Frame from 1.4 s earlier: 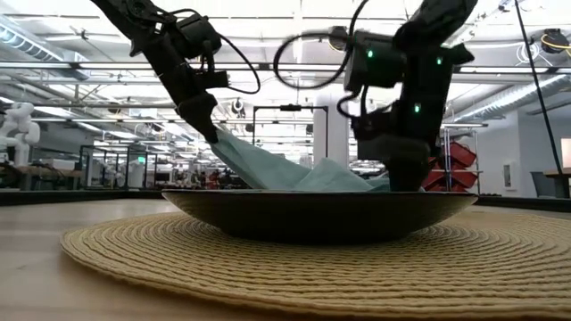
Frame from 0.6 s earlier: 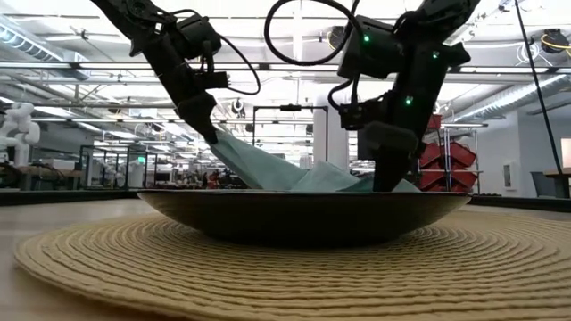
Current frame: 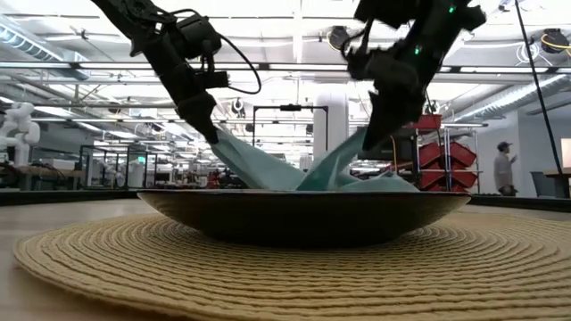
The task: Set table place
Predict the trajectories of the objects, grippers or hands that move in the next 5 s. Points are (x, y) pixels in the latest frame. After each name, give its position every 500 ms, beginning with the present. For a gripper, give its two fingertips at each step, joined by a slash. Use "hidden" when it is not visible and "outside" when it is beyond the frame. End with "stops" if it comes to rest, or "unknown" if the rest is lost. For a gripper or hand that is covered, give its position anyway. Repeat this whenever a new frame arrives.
teal cloth napkin: (308, 174) (298, 140) (288, 107) (291, 86) (296, 91) (293, 94) (290, 90) (294, 89) (297, 98) (305, 127) (304, 148)
robot's left gripper: (217, 141)/(217, 141) (224, 57)/(224, 57) outside outside outside outside outside outside outside (209, 26)/(209, 26) (226, 61)/(226, 61)
robot's right gripper: (366, 149)/(366, 149) (380, 66)/(380, 66) (383, 8)/(383, 8) outside outside outside outside outside outside (407, 26)/(407, 26) (395, 65)/(395, 65)

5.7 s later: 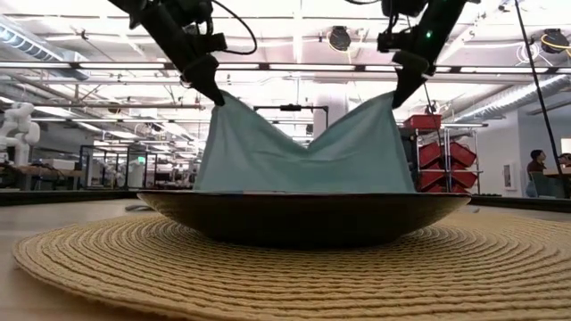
teal cloth napkin: (304, 164) (303, 167) (303, 167) (303, 167) (304, 168) (306, 170) (305, 170) (302, 175) stops
robot's left gripper: (223, 103)/(223, 103) (222, 107)/(222, 107) (223, 107)/(223, 107) (223, 107)/(223, 107) (224, 108)/(224, 108) (213, 113)/(213, 113) (204, 121)/(204, 121) (202, 129)/(202, 128) (191, 132)/(191, 132) (186, 139)/(186, 139) (182, 145)/(182, 145)
robot's right gripper: (394, 109)/(394, 109) (392, 115)/(392, 115) (390, 114)/(390, 114) (390, 114)/(390, 114) (392, 116)/(392, 116) (402, 113)/(402, 113) (398, 114)/(398, 114) (406, 135)/(406, 135) (406, 118)/(406, 118) (416, 116)/(416, 116) (429, 132)/(429, 132)

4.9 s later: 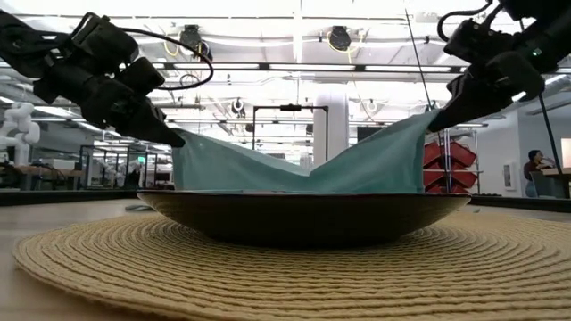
teal cloth napkin: (302, 178) (302, 180) (293, 193) (298, 195) (302, 196) (302, 196) (302, 196) (299, 196) stops
robot's left gripper: (183, 143)/(183, 143) (179, 148)/(179, 148) (176, 156)/(172, 153) (173, 154)/(168, 150) (191, 137)/(192, 134) (199, 151)/(202, 148) (211, 186)/(215, 184) (210, 203)/(214, 202) (201, 204)/(205, 205) (189, 211)/(193, 212) (198, 209)/(202, 208)
robot's right gripper: (429, 132)/(429, 132) (438, 139)/(437, 139) (443, 141)/(440, 143) (445, 139)/(441, 142) (422, 124)/(419, 128) (407, 128)/(406, 131) (390, 111)/(388, 118) (397, 125)/(393, 132) (418, 159)/(414, 165) (406, 192)/(409, 194) (405, 208)/(409, 209)

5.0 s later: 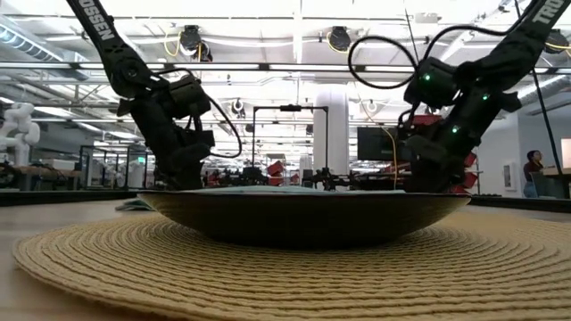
robot's left gripper: (198, 209)/(202, 208) (199, 206)/(203, 207) (216, 186)/(220, 186) (207, 192)/(211, 192) (205, 194)/(209, 193) (204, 194)/(208, 194) (204, 194)/(208, 194) (201, 196)/(204, 196) (200, 197)/(204, 197) stops
robot's right gripper: (405, 208)/(409, 209) (397, 200)/(401, 204) (388, 175)/(392, 179) (415, 173)/(420, 176) (403, 189)/(409, 192) (392, 196)/(396, 200) (400, 203)/(400, 203) (402, 186)/(402, 186) (398, 176)/(399, 177) (412, 182)/(418, 188) (398, 184)/(400, 190)

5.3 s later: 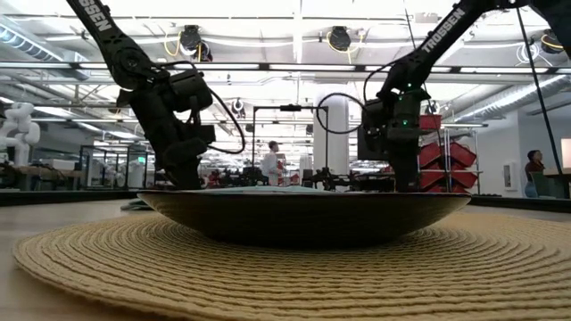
teal cloth napkin: (294, 196) (294, 196) (296, 196) (305, 193) (321, 188) (337, 183) (342, 181) (332, 177) (323, 181) (309, 178) (292, 173)
robot's left gripper: (197, 199)/(200, 199) (197, 199)/(200, 199) (197, 198)/(200, 199) (197, 198)/(201, 199) (203, 211)/(207, 212) stops
robot's right gripper: (399, 189)/(399, 193) (402, 208)/(400, 210) (415, 204)/(415, 204) (405, 177)/(405, 177) (379, 136)/(379, 136) (361, 130)/(361, 130) (358, 129)/(358, 129) (347, 121)/(347, 121) (329, 131)/(329, 131) (298, 125)/(298, 125) (273, 109)/(273, 109)

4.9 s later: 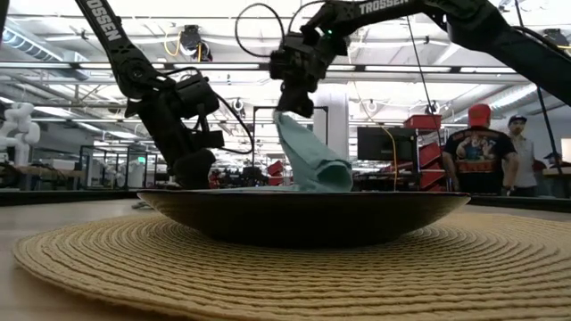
teal cloth napkin: (296, 175) (277, 168) (244, 160) (246, 175) (247, 175) (247, 175) (247, 176) (243, 181) (234, 191) stops
robot's left gripper: (207, 211)/(210, 213) (216, 207)/(219, 209) (215, 208)/(217, 210) (204, 207)/(206, 210) (203, 187)/(207, 190) (206, 184)/(210, 188) (204, 174)/(208, 182) (190, 171)/(196, 180) (187, 156)/(194, 162) (184, 173)/(189, 169) (189, 176)/(195, 172)
robot's right gripper: (277, 112)/(277, 112) (255, 102)/(255, 102) (240, 90)/(240, 90) (246, 118)/(246, 118) (245, 122)/(245, 122) (243, 118)/(247, 128) (242, 117)/(248, 131) (254, 131)/(262, 142) (261, 128)/(267, 143) (285, 116)/(283, 139) (299, 91)/(299, 106)

